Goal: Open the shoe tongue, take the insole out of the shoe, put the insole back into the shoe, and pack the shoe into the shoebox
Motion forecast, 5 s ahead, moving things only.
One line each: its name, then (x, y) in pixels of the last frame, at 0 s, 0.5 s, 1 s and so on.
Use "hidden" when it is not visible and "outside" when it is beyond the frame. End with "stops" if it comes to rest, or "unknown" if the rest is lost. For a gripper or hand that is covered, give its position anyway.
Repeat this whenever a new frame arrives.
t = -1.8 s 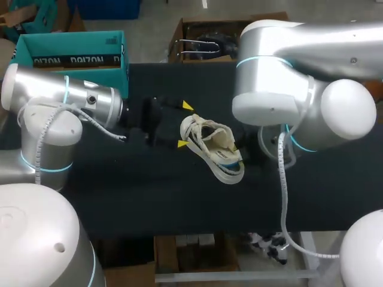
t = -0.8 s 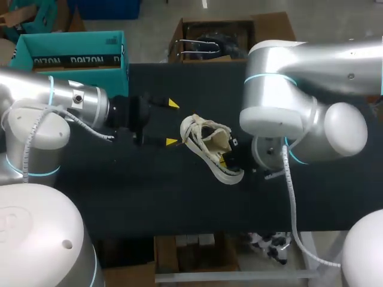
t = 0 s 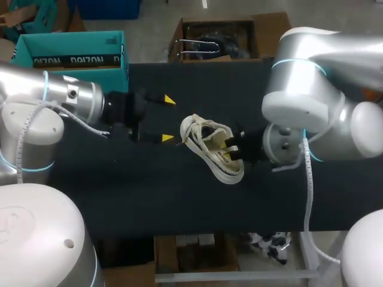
robot's left gripper: (169, 118) (165, 117) (162, 118) (163, 122) (164, 125) (162, 121) (168, 120) (170, 122) (175, 124) (184, 131) (193, 136)
robot's right gripper: (227, 152) (228, 146) (239, 139) (245, 131) (249, 132) (248, 131) (252, 131) (265, 128) (268, 124) (282, 117) (283, 115)

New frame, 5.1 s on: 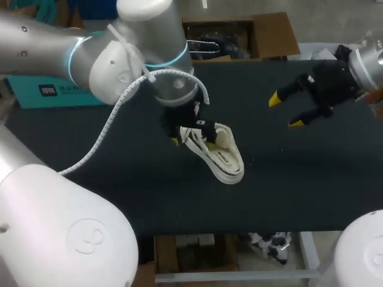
black and white canvas sneaker: (212, 149) (212, 149) (212, 149) (210, 148) (204, 138) (187, 124) (187, 118) (180, 116) (142, 83) (105, 50) (84, 41)
white insole with blue underside: (213, 148) (213, 148) (213, 148) (212, 148) (205, 140) (186, 127) (185, 122) (176, 118) (138, 86) (101, 53) (80, 44)
robot's left gripper: (193, 138) (196, 147) (201, 147) (200, 145) (197, 133) (184, 110) (180, 103) (173, 95) (143, 66) (95, 26) (64, 13)
robot's right gripper: (284, 114) (291, 112) (286, 111) (286, 111) (288, 101) (286, 102) (285, 101) (300, 98) (300, 98) stops

